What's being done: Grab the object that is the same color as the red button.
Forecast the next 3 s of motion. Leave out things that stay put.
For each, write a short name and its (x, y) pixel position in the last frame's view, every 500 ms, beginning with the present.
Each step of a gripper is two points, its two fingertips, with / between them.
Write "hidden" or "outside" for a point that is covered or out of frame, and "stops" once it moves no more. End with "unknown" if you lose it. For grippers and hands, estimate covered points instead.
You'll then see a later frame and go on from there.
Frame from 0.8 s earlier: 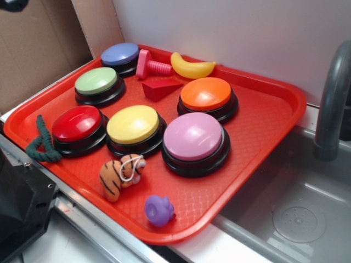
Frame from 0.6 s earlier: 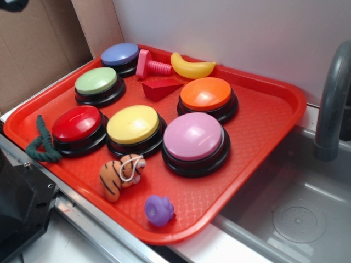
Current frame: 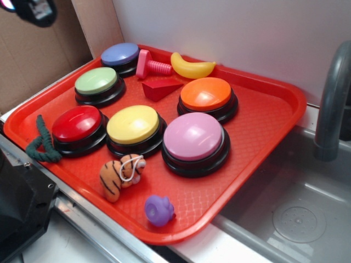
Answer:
robot's right gripper: (25, 12)/(51, 23) (79, 30)/(107, 41) (118, 53)/(145, 63) (136, 72)/(162, 84) (144, 82)/(168, 94) (147, 83)/(167, 94) (143, 81)/(159, 91)

